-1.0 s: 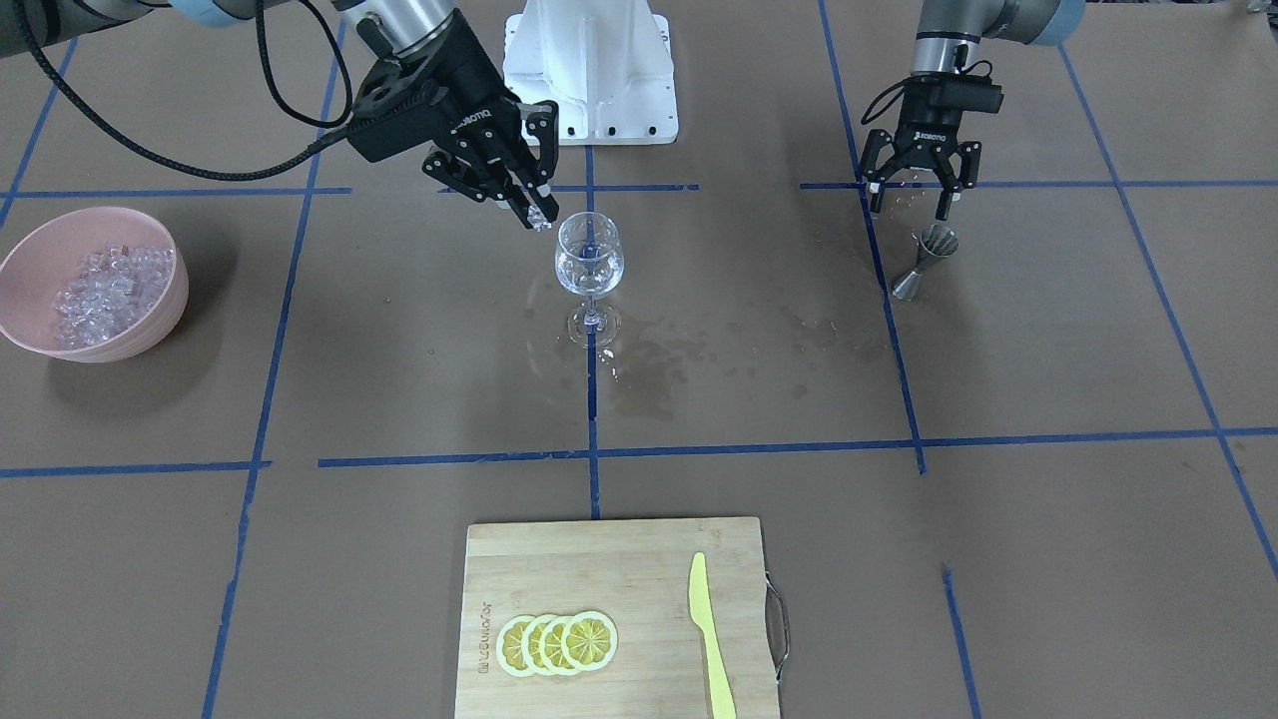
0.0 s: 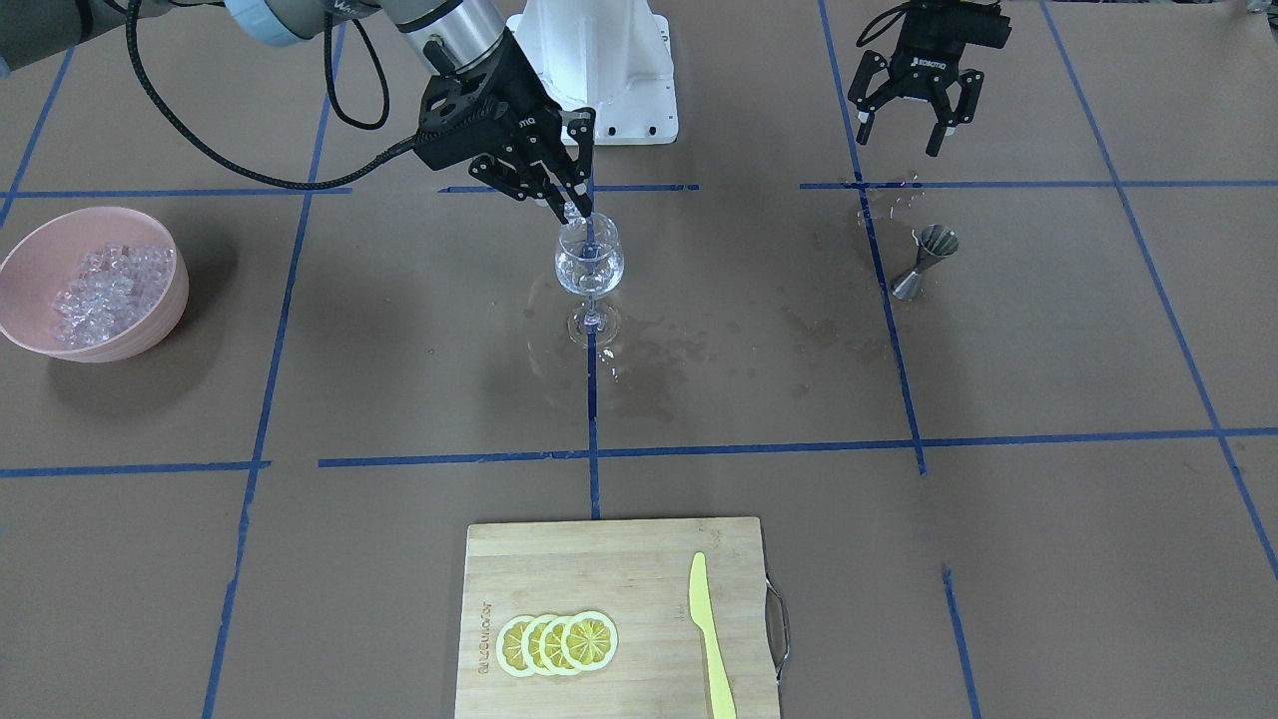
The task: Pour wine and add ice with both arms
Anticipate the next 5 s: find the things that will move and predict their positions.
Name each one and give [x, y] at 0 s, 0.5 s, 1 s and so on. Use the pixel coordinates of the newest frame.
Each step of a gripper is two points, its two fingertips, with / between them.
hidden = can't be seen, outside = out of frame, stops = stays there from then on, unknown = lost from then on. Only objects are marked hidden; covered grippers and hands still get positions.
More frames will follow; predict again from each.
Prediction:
clear ice cube: [575, 212] [583, 242] [589, 262] stops
robot's left gripper: [927, 156]/[863, 146] [922, 128]/[856, 117] [928, 108]/[859, 96] [977, 113]/[902, 95] [1069, 128]/[983, 108] [1183, 195]/[1085, 174] [1258, 244]/[1156, 221] outside/[1249, 240] outside outside outside
robot's right gripper: [590, 215]/[573, 221] [592, 217]/[573, 223] [612, 202]/[549, 224] [617, 194]/[541, 221] [575, 200]/[494, 224] [457, 226]/[365, 244] [248, 255]/[139, 269] [30, 284]/outside outside outside outside

